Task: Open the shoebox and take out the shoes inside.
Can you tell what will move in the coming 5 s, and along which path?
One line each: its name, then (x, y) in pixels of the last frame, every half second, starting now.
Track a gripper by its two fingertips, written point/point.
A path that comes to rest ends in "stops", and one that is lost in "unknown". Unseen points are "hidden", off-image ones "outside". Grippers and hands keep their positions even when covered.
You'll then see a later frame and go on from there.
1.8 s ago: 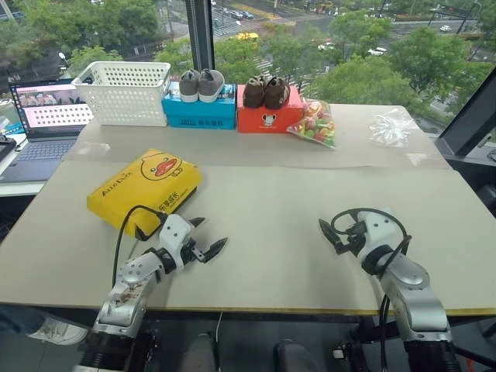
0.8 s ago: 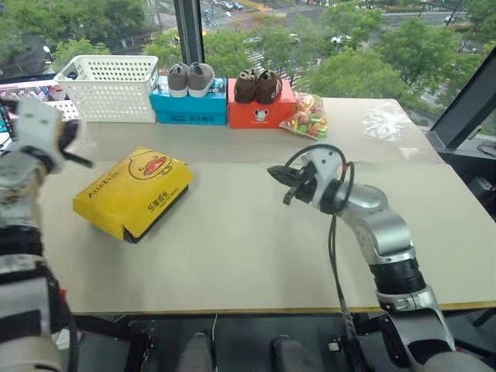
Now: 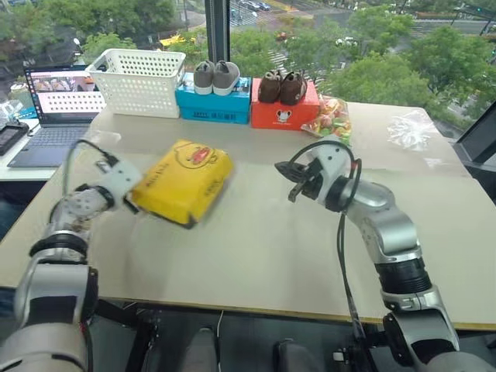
yellow duck shoebox: (182, 183) (209, 185) (226, 190) (242, 208) (262, 227) (260, 229) (260, 230) (255, 230) (236, 221) (215, 219) (211, 225)
left gripper: (143, 180)/(147, 184) (156, 170)/(160, 173) (177, 174)/(180, 176) (210, 198)/(212, 201) (220, 210)/(222, 215) (187, 180)/(194, 196) (183, 171)/(186, 202) (183, 168)/(185, 208) (160, 136)/(168, 181) (128, 100)/(147, 153) (125, 137)/(142, 184)
right gripper: (274, 165)/(277, 163) (281, 168)/(284, 166) (274, 183)/(276, 180) (272, 211)/(274, 207) (301, 225)/(304, 220) (320, 217)/(328, 207) (329, 231)/(341, 213) (303, 243)/(309, 232) (232, 201)/(234, 198) (169, 167)/(172, 165) (199, 189)/(203, 175)

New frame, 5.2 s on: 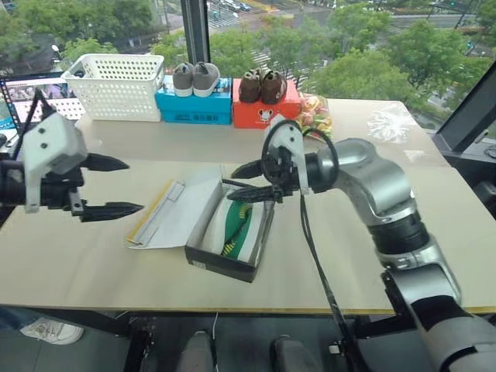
yellow duck shoebox: (211, 225) (211, 225) (211, 225) (207, 237) (215, 234) (230, 219) (242, 208) stops
green sneaker with white sole: (227, 222) (227, 222) (227, 222) (220, 233) (227, 192) (242, 128) (258, 84) (319, 212) (338, 208) (339, 214) (339, 214)
green sneaker with white sole: (248, 232) (248, 232) (248, 232) (239, 258) (237, 257) (242, 236) (246, 220) stops
left gripper: (130, 167)/(144, 207) (135, 174)/(148, 212) (126, 177)/(145, 217) (132, 174)/(151, 214) (141, 172)/(159, 212) (151, 170)/(166, 210) (160, 168)/(173, 208) (169, 169)/(181, 208) stops
right gripper: (226, 197)/(230, 176) (226, 236)/(215, 204) (226, 239)/(210, 224) (220, 230)/(205, 224) (228, 182)/(221, 174) (244, 107)/(244, 103) (263, 55)/(267, 53) (319, 186)/(323, 181) (330, 180)/(345, 170) (292, 161)/(302, 129) (262, 215)/(253, 186)

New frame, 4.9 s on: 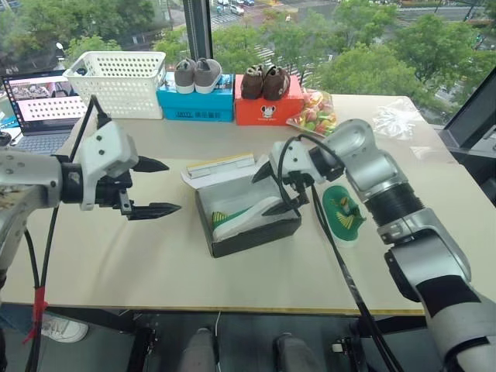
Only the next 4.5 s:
yellow duck shoebox: (242, 208) (242, 208) (228, 209) (220, 210) stops
green sneaker with white sole: (246, 220) (246, 220) (226, 208) (234, 178) (283, 120) (370, 157) (371, 186) (366, 194) stops
left gripper: (170, 168)/(182, 207) (166, 170)/(179, 209) (167, 168)/(180, 207) (169, 166)/(182, 205) (174, 166)/(186, 205) (184, 163)/(194, 202) (185, 164)/(195, 202) (182, 162)/(191, 201) (140, 148)/(165, 175) (103, 196)/(140, 206)
right gripper: (261, 215)/(252, 182) (263, 219)/(258, 201) (246, 208)/(240, 195) (254, 181)/(251, 169) (299, 131)/(300, 117) (375, 170)/(376, 155) (357, 212)/(365, 190) (329, 213)/(336, 182) (300, 182)/(315, 163) (341, 215)/(372, 204)

